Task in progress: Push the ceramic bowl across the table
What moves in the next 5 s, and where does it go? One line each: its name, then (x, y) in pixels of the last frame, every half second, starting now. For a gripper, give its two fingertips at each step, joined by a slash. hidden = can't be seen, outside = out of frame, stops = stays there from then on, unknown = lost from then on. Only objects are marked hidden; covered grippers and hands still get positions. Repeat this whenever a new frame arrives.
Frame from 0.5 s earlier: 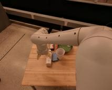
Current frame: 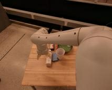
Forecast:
robot's right gripper: (39, 60)/(50, 58) (39, 60)/(50, 58) (39, 60)/(50, 58) (39, 60)/(50, 58) (40, 58)/(51, 56) (47, 50)/(56, 49) (48, 50)/(57, 49) (51, 49)/(60, 47) (50, 44)/(58, 42) (46, 43)/(54, 41) (46, 43)/(54, 42)

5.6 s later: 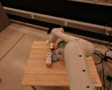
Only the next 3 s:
green ceramic bowl: (65, 47) (65, 47) (65, 47) (65, 47) (65, 47) (66, 46) (72, 47)
black and white box: (52, 46) (52, 46) (52, 46) (52, 46) (52, 46) (52, 46) (51, 48)
robot's right gripper: (45, 45)/(53, 45) (48, 46)/(56, 46) (51, 45)/(58, 45) (52, 45)/(60, 45) (48, 45)/(56, 45) (49, 48)/(57, 48) (56, 50)/(64, 51)

